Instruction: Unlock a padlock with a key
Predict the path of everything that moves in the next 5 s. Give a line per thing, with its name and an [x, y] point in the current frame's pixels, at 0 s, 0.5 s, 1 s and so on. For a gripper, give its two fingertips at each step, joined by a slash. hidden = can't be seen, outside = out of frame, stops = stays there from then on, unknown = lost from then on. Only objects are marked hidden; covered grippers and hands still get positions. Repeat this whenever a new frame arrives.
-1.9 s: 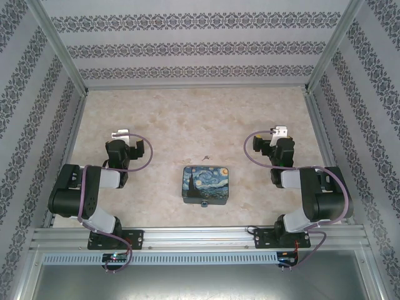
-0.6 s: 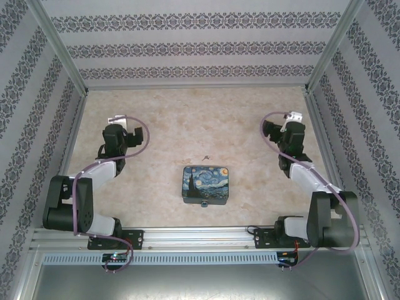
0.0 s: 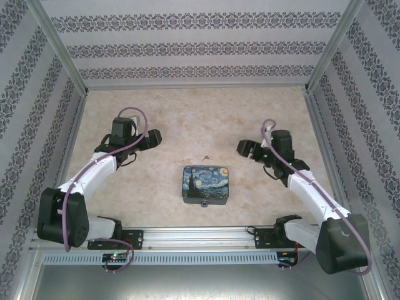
Starry Night tin box: [205, 185] [205, 185] [201, 184] [196, 183] [192, 181] [179, 174] [168, 158] [187, 133] [190, 133] [192, 135] [191, 135]
small blue padlock: [204, 204] [204, 204] [201, 203] [197, 202] [194, 201] [182, 193] [174, 172] [194, 146] [190, 149] [188, 150] [186, 150]
robot's left gripper: [140, 140]/[159, 135] [160, 169]/[176, 165] [179, 183]/[191, 181] [180, 183]/[189, 181] [172, 182]/[182, 180] [159, 176]/[169, 173] [149, 164]/[160, 160] [170, 140]/[181, 136] [174, 130]/[185, 126] [177, 124]/[191, 120] [167, 119]/[181, 113]
robot's right gripper: [239, 145]/[253, 149] [222, 180]/[236, 182] [218, 182]/[229, 184] [217, 181]/[218, 181] [209, 176]/[210, 176] [194, 167]/[196, 167] [179, 143]/[180, 144] [198, 117]/[200, 118] [204, 125]/[209, 128] [202, 132]/[212, 136] [201, 143]/[212, 147]

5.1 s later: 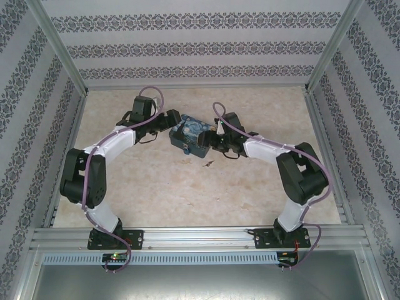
Starry Night tin box: [191, 136] [184, 131] stops
small metal keys: [208, 164] [208, 164] [208, 164] [208, 164] hidden hidden hidden hidden hidden [203, 162] [201, 157]
robot's left gripper: [166, 124]/[180, 117] [162, 139]/[177, 132] [164, 143]/[179, 136] [163, 144]/[178, 136] [163, 144]/[178, 136] [163, 144]/[178, 135] [161, 145]/[177, 135] [166, 146]/[181, 136] [168, 147]/[183, 137] [175, 150]/[188, 140] [190, 147]/[196, 142]
robot's right gripper: [198, 139]/[209, 143] [204, 141]/[214, 144] [196, 154]/[207, 154] [198, 160]/[208, 158] [199, 170]/[209, 168] [201, 173]/[208, 171] [202, 171]/[202, 171] [206, 172]/[206, 172] [206, 174]/[206, 174] [206, 165]/[206, 165] [202, 156]/[202, 156]

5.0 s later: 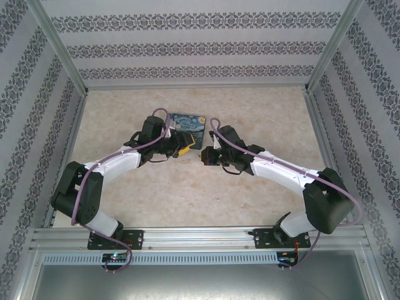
small metal keys: [201, 157] [200, 154] [200, 154] [199, 154] [201, 149] [203, 138] [201, 133] [201, 134] [203, 143] [205, 153] [192, 159]
robot's left gripper: [190, 147]/[196, 142] [197, 151]/[201, 147] [196, 151]/[201, 146] [198, 149]/[200, 146] [200, 146]/[200, 145] [205, 128]/[205, 128] [204, 122]/[204, 122] [203, 123]/[204, 122] [185, 121]/[194, 105] [176, 101]/[186, 78] [177, 96]/[187, 73]
robot's right gripper: [202, 156]/[202, 156] [201, 153]/[201, 153] [201, 152]/[201, 152] [200, 152]/[200, 152] [199, 147]/[209, 149] [203, 131]/[210, 135] [200, 127]/[204, 130] [202, 130]/[202, 130] [209, 143]/[209, 143] [207, 147]/[207, 147] [191, 156]/[191, 156]

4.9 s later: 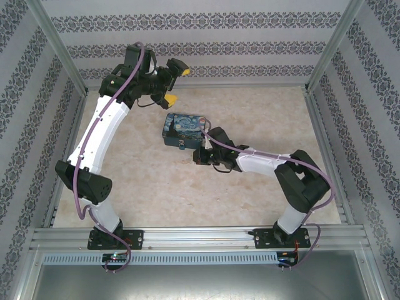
small metal keys: [193, 159] [189, 156] [189, 156] hidden hidden hidden hidden hidden [187, 139] [186, 130] [187, 117]
robot's left gripper: [177, 97]/[187, 73] [178, 97]/[188, 73] [178, 98]/[189, 75] [172, 136]/[183, 120] [177, 141]/[184, 130] [184, 146]/[188, 138] [186, 145]/[189, 139] [189, 143]/[189, 143] [188, 139]/[189, 139] [187, 123]/[187, 123] [188, 110]/[188, 110]
robot's right gripper: [193, 156]/[193, 156] [189, 153]/[189, 153] [188, 153]/[188, 153] [186, 151]/[186, 151] [189, 150]/[189, 150] [186, 147]/[186, 146] [186, 145]/[187, 145] [187, 144]/[187, 144] [192, 142]/[207, 137] [211, 124]/[229, 128] [201, 112]/[208, 119]

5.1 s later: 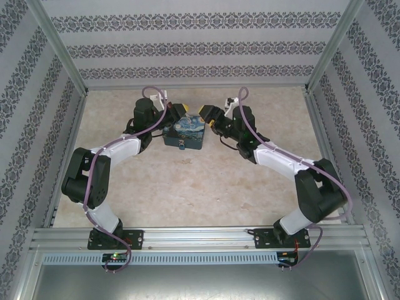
robot's right gripper: [199, 108]/[204, 115] [192, 96]/[194, 101] [187, 100]/[189, 104] [187, 107]/[189, 110] [187, 108]/[188, 110] [186, 106]/[187, 109] [186, 106]/[187, 110] [186, 107]/[187, 110] [186, 109]/[187, 111] stops

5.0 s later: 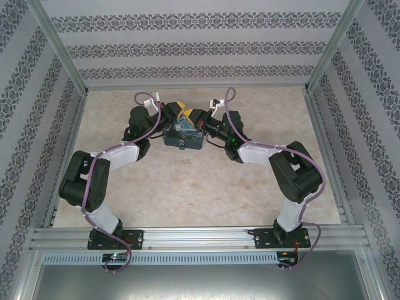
small metal keys: [183, 113] [188, 121] [194, 125] [193, 121] [193, 118] [191, 118] [191, 118] [191, 119] [192, 119] [194, 122] [194, 122]
robot's left gripper: [184, 104]/[184, 104] [174, 107]/[178, 98] [166, 139]/[178, 132] [174, 149]/[187, 147] [179, 152]/[190, 152] [179, 147]/[190, 148] [183, 146]/[193, 147] [185, 146]/[196, 147] [187, 144]/[198, 145] stops
robot's right gripper: [186, 111]/[186, 111] [189, 119]/[189, 119] [201, 122]/[201, 122] [196, 119]/[196, 120] [195, 114]/[195, 115] [194, 115]/[194, 115] [194, 115]/[194, 115] [194, 117]/[194, 117] [194, 117]/[194, 117] [195, 119]/[195, 119] [195, 120]/[195, 120]

